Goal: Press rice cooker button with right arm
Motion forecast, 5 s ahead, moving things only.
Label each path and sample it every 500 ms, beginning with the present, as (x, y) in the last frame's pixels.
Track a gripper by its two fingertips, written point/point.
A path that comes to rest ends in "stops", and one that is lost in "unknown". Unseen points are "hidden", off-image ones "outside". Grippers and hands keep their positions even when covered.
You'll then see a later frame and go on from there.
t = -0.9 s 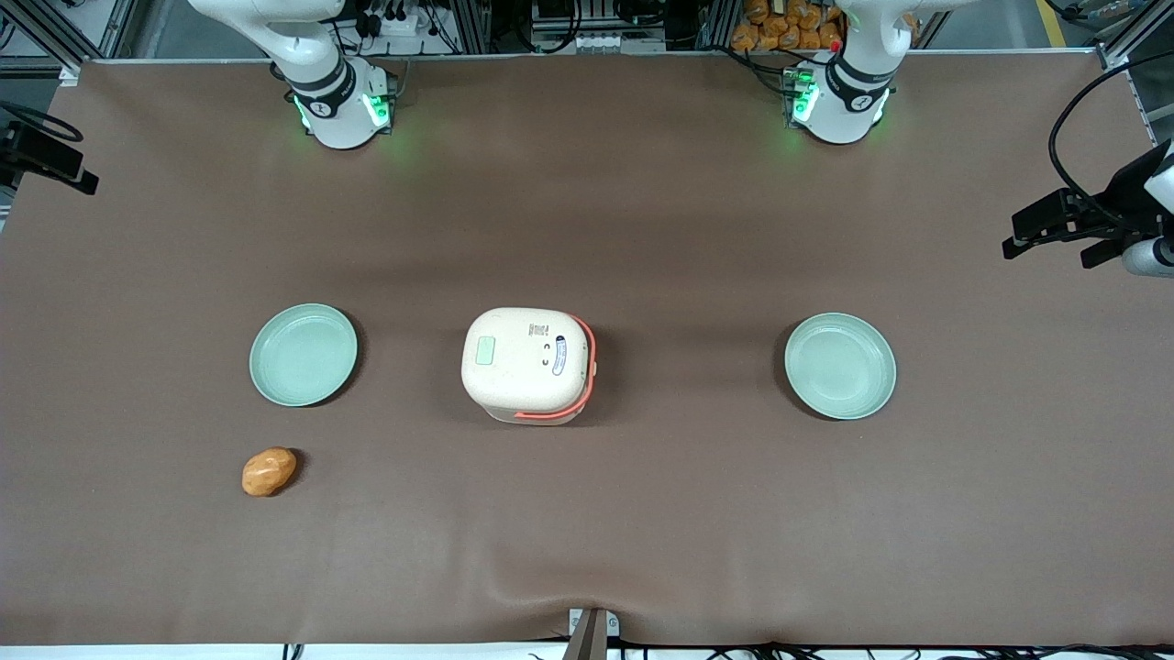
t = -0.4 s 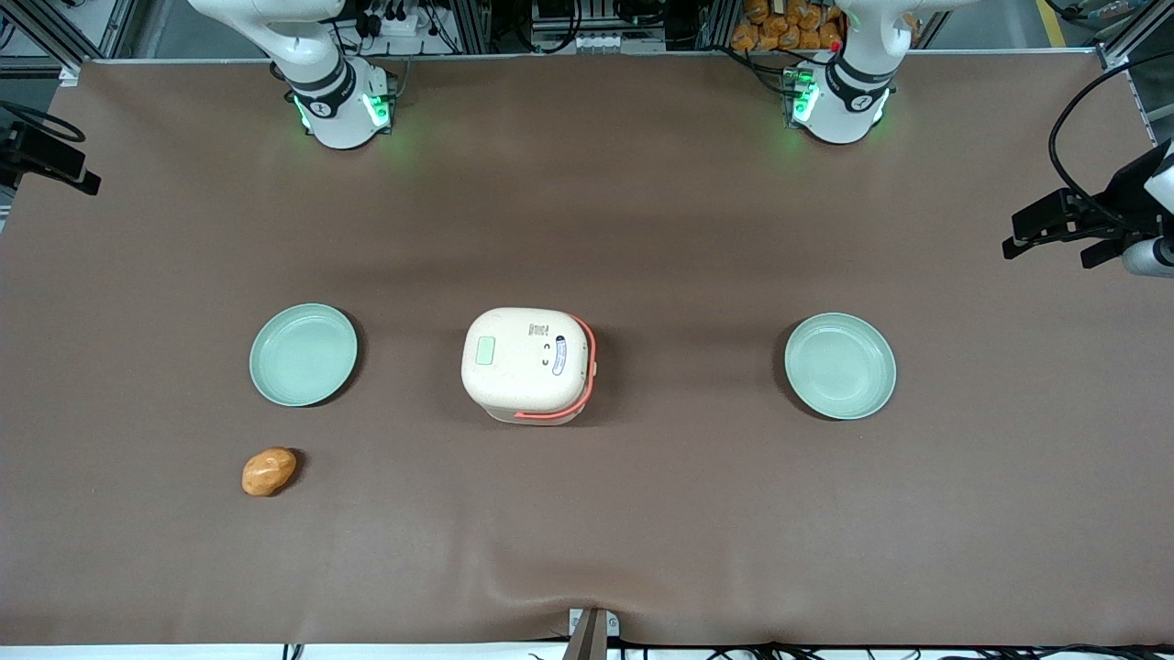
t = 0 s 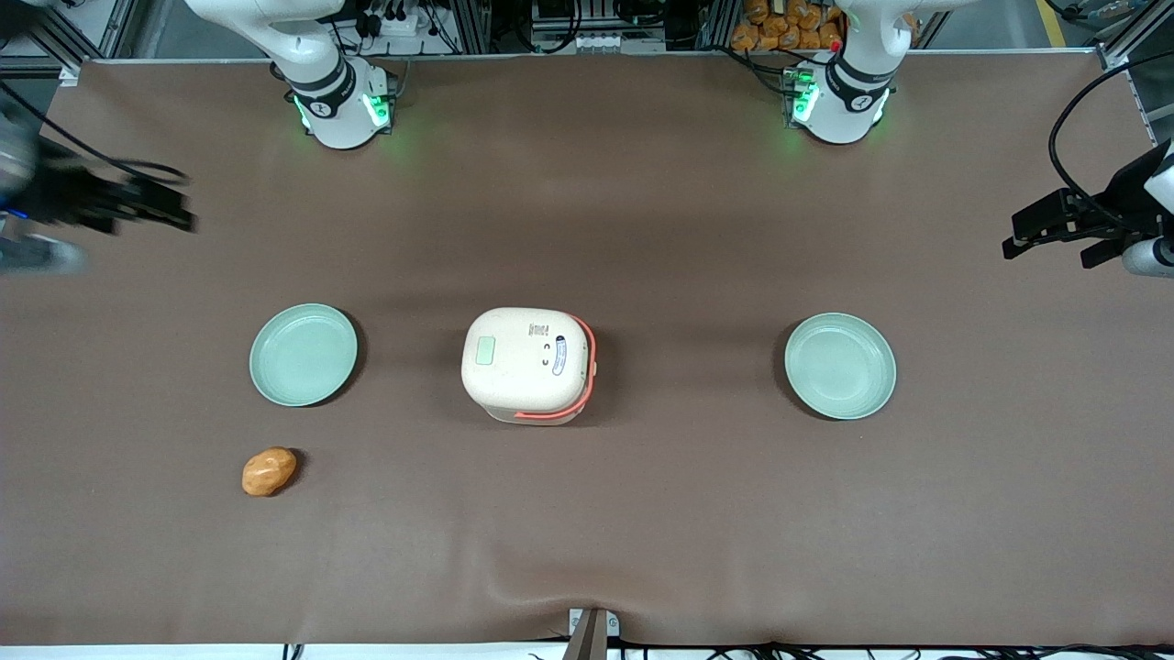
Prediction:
gripper: (115, 223)/(190, 221) (243, 284)/(309, 275) (300, 302)/(365, 291) (375, 318)/(414, 312) (436, 323)/(437, 323) (466, 332)/(466, 332) (475, 334)/(476, 334) (476, 337)/(476, 337) (478, 339)/(478, 338) (475, 338)/(475, 338) (438, 328)/(455, 327)

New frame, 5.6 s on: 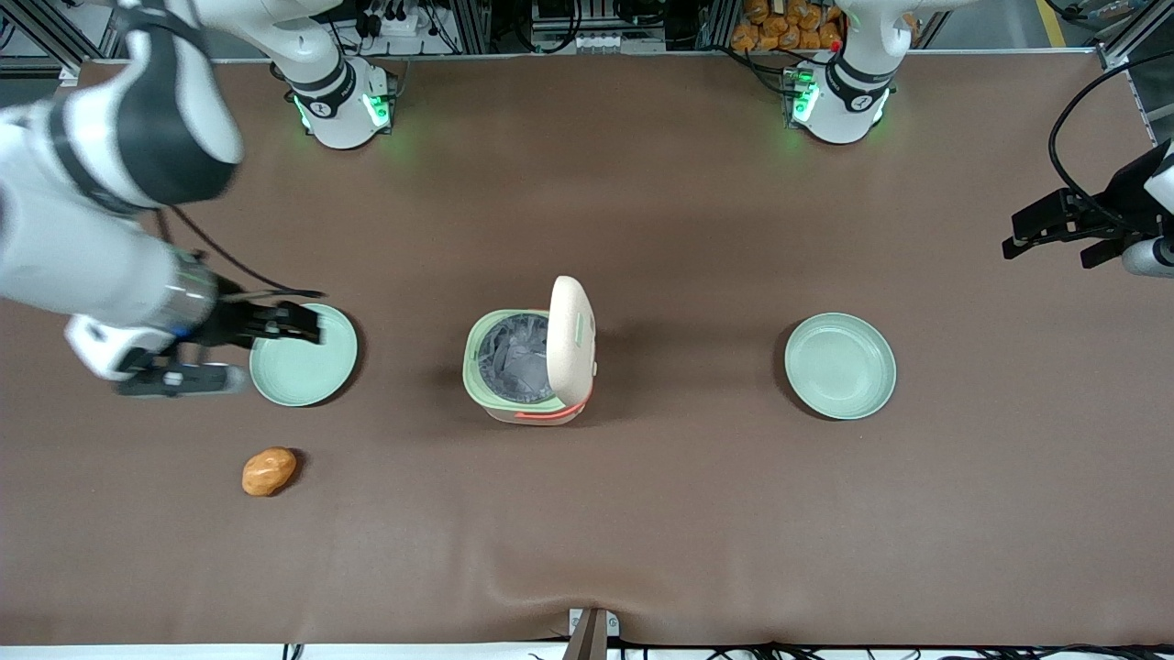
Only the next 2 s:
gripper: (251, 335)/(316, 331) (108, 295)/(179, 291) (12, 221)/(91, 218) (15, 198)/(95, 198) (26, 194)/(107, 199)

